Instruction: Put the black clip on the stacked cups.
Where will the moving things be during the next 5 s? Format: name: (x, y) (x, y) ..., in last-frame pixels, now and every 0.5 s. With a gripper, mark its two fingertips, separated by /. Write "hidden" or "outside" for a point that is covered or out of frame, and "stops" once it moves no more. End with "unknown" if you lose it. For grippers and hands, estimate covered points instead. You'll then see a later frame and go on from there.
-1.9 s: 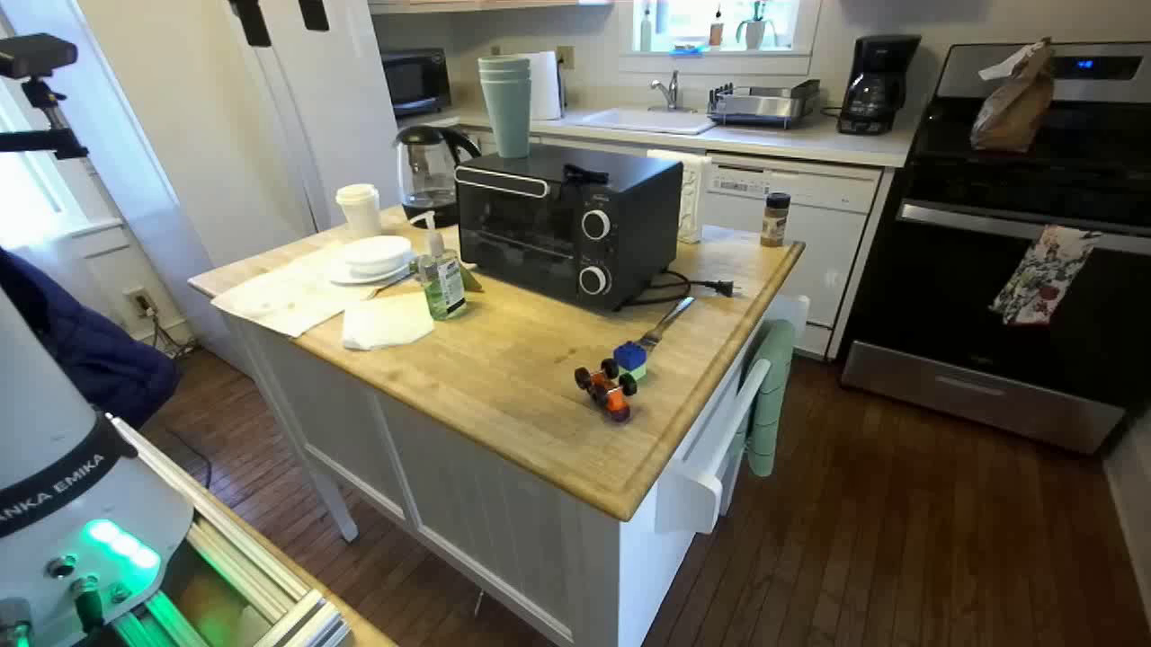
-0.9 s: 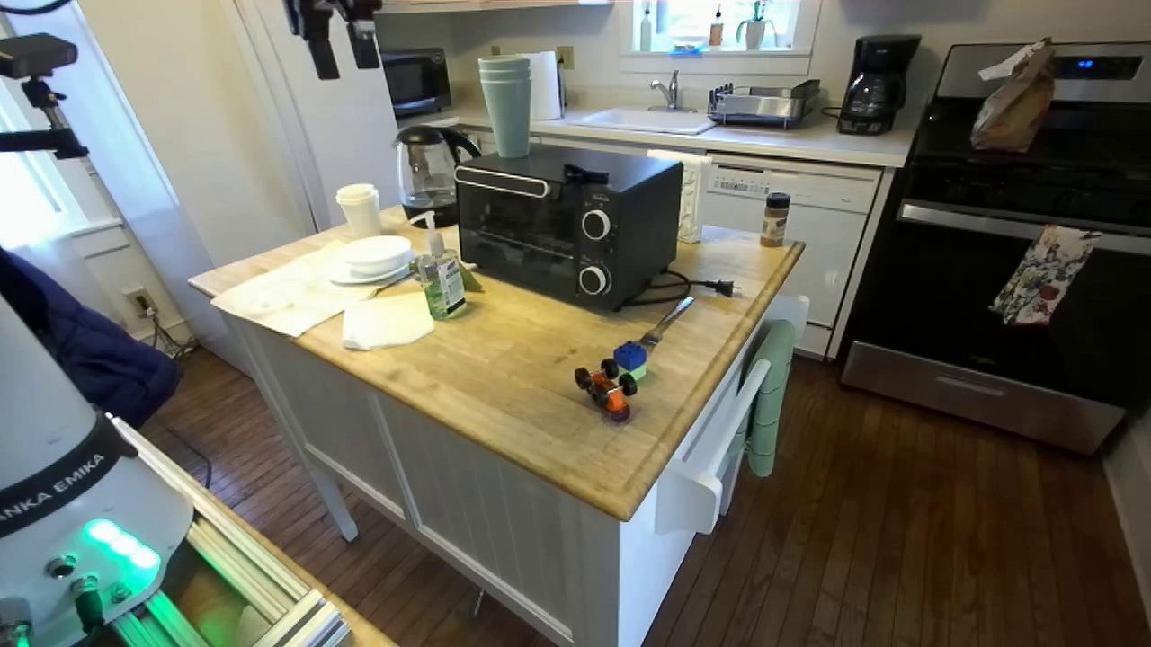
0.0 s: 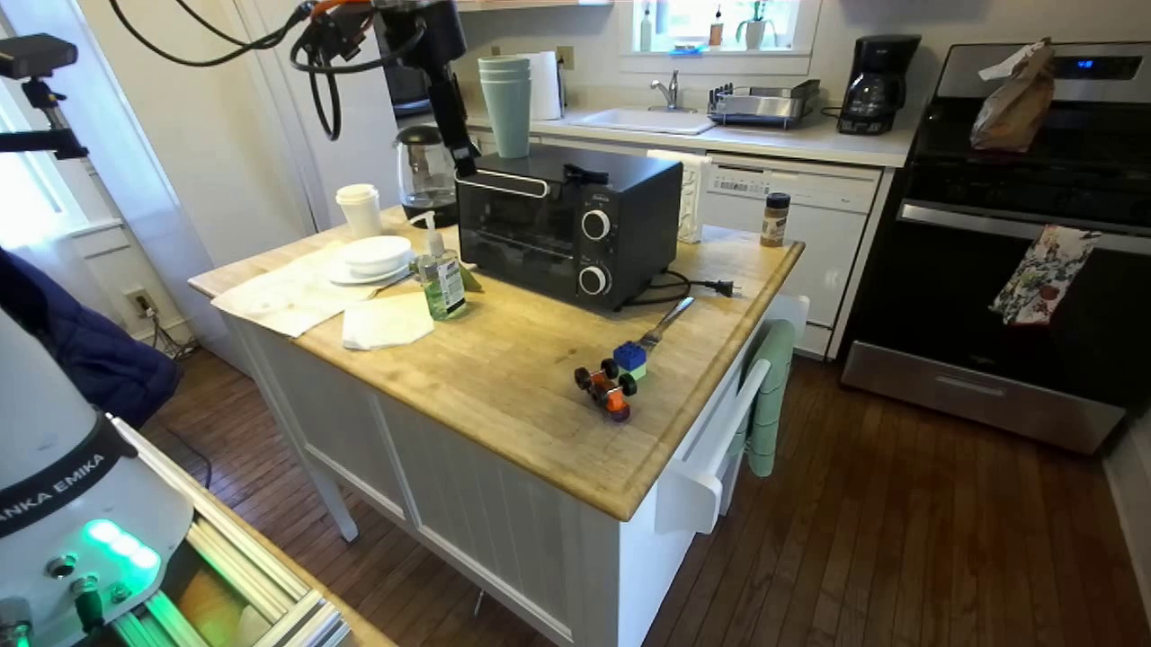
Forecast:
gripper: (470, 173)/(465, 147) (498, 185)/(500, 152) (497, 187)/(499, 153) (504, 207)/(520, 166) (524, 207)/(545, 156) (524, 202)/(546, 149) (527, 176)/(546, 121) (544, 184)/(567, 128) (540, 180)/(564, 125) (541, 197)/(565, 142) (539, 220)/(565, 166)

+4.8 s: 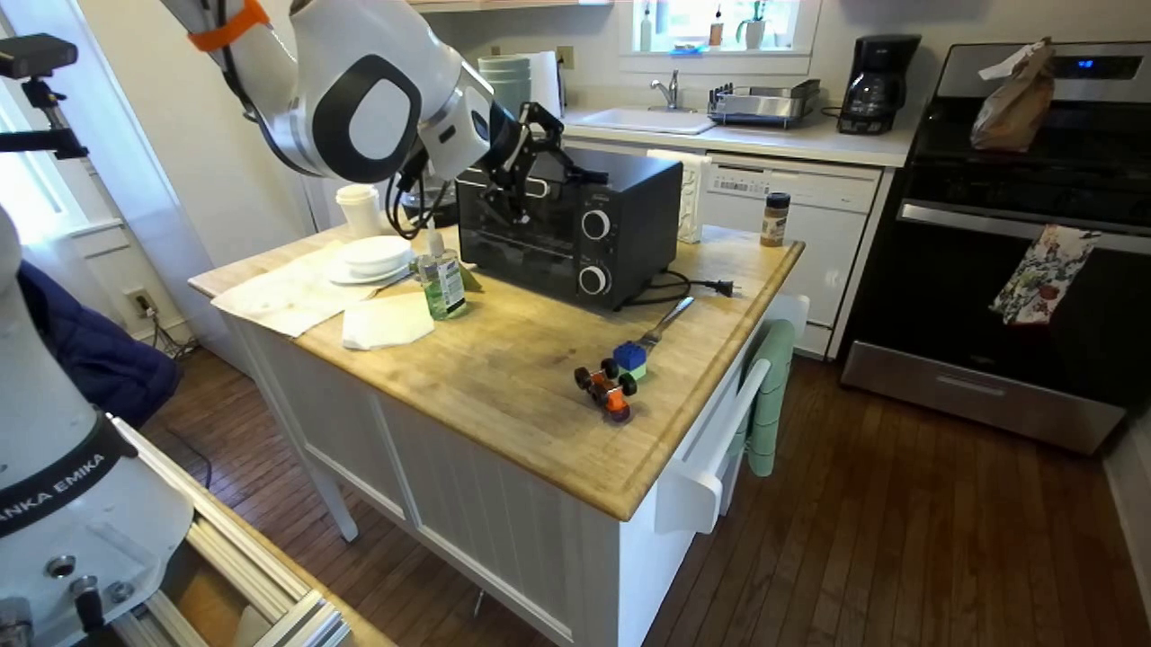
gripper: (540, 218)/(565, 165) (535, 217)/(559, 164) (543, 204)/(563, 148) (551, 209)/(573, 155) (566, 211)/(586, 163) (569, 211)/(591, 158) (570, 212)/(591, 158) (565, 208)/(586, 154) (567, 202)/(584, 157) (563, 200)/(578, 158) (562, 198)/(575, 162)

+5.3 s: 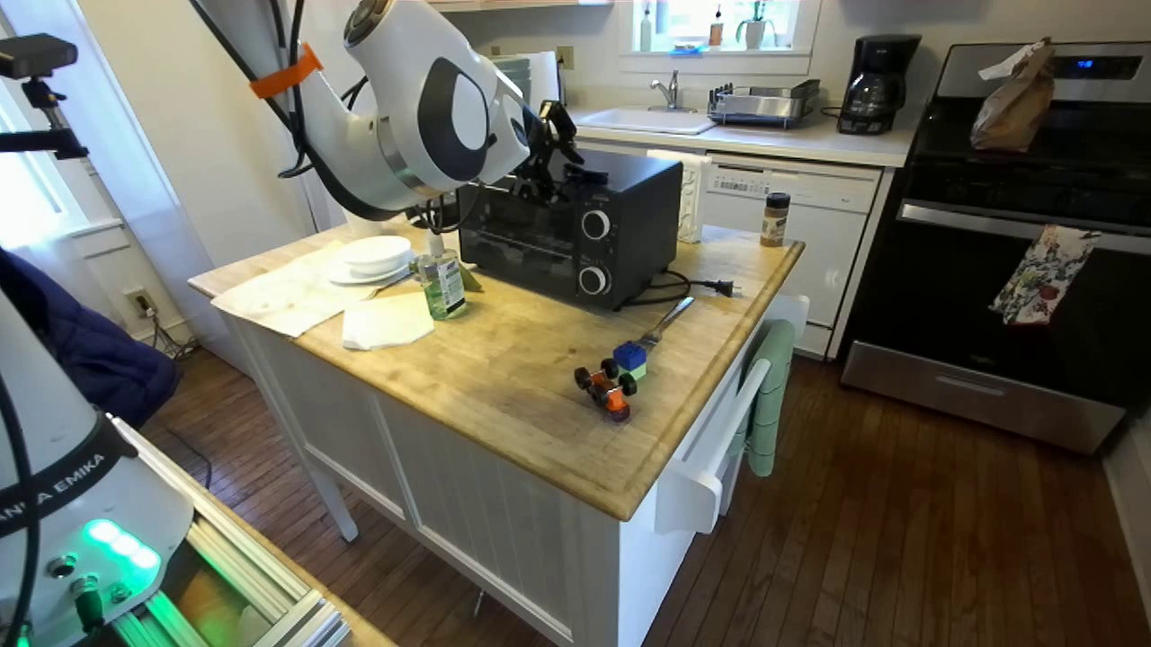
black clip: (584, 174) (584, 174) (584, 174) (587, 168) (590, 164) (592, 164) (590, 157) (587, 132) (583, 117) (576, 88) (566, 55)
gripper: (562, 198)/(575, 163) (563, 196)/(575, 165) (564, 193)/(574, 166) (567, 182)/(575, 162) (572, 165)/(575, 155) (573, 159)/(575, 152) (572, 154)/(574, 147) (569, 123)/(570, 116) (566, 120)/(568, 113) (560, 88)/(559, 80) (547, 47)/(544, 40)

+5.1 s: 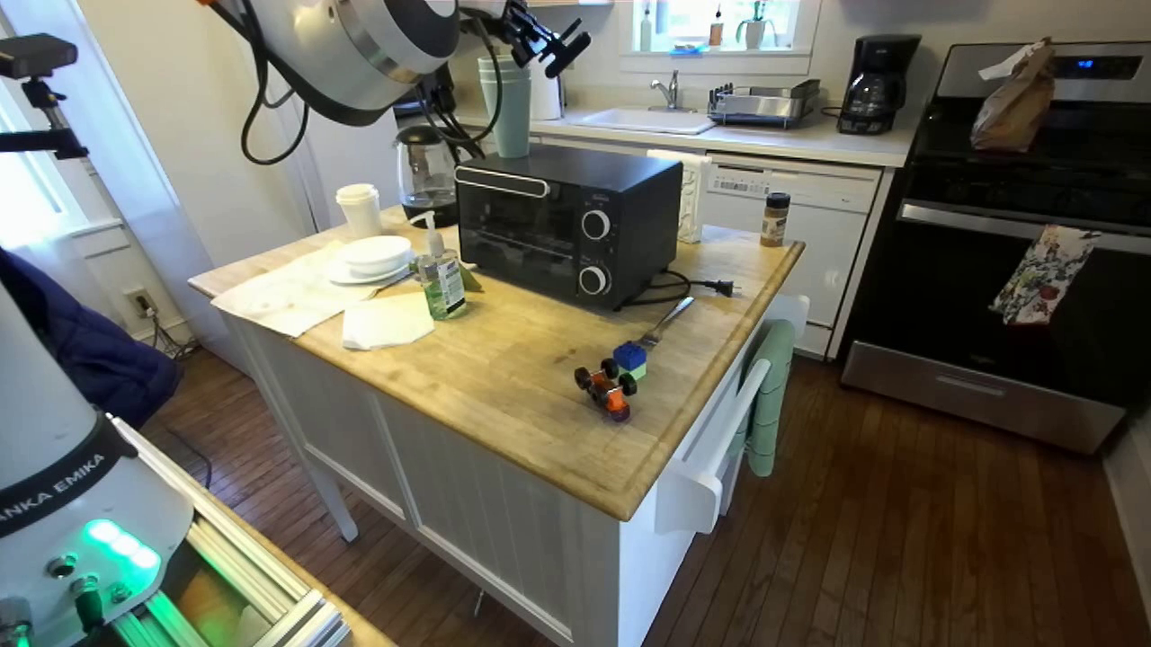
black clip: (563, 49) (560, 30) (544, 22) (528, 14) (517, 11) (520, 17) (517, 25) stops
gripper: (546, 46)/(543, 39) (543, 30)/(539, 24) outside outside (505, 4)/outside (508, 6)/(502, 2) (504, 18)/(499, 15) (496, 18)/(490, 15) (503, 17)/(498, 14) (498, 24)/(493, 21) (493, 22)/(488, 19)

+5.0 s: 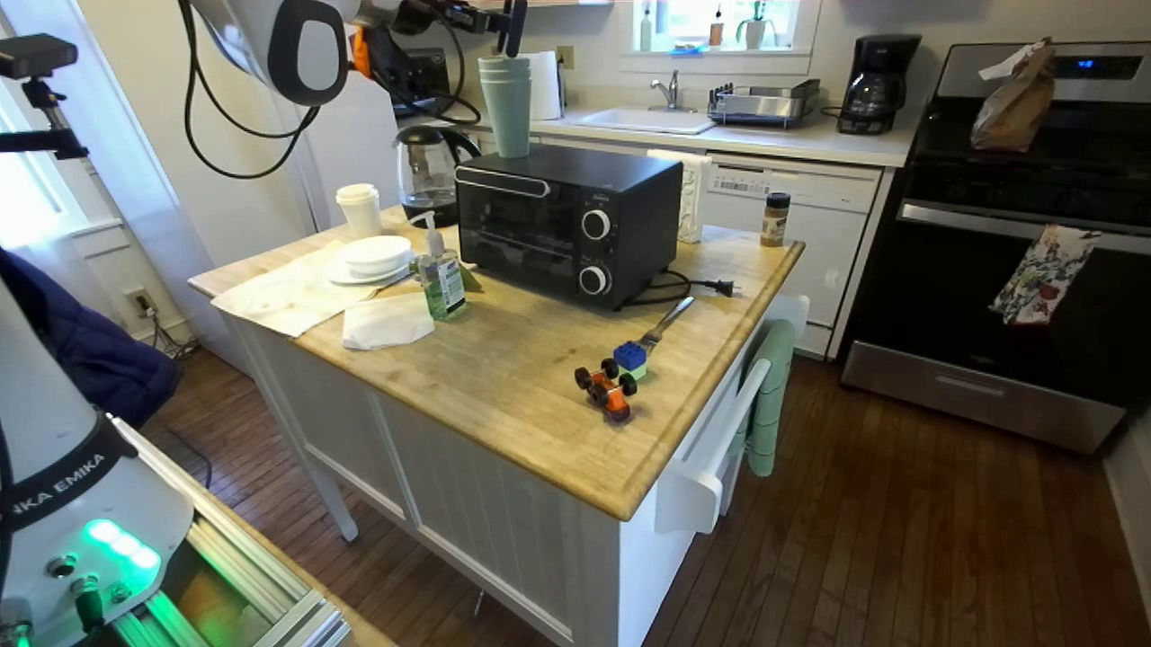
gripper: (493, 22)/(488, 19) (492, 28)/(487, 25) (494, 27)/(489, 25) (495, 30)/(491, 28) (493, 37)/(489, 35) (493, 43)/(489, 41) (499, 48)/(479, 36) (500, 49)/(468, 30) (493, 29)/(458, 11) outside outside

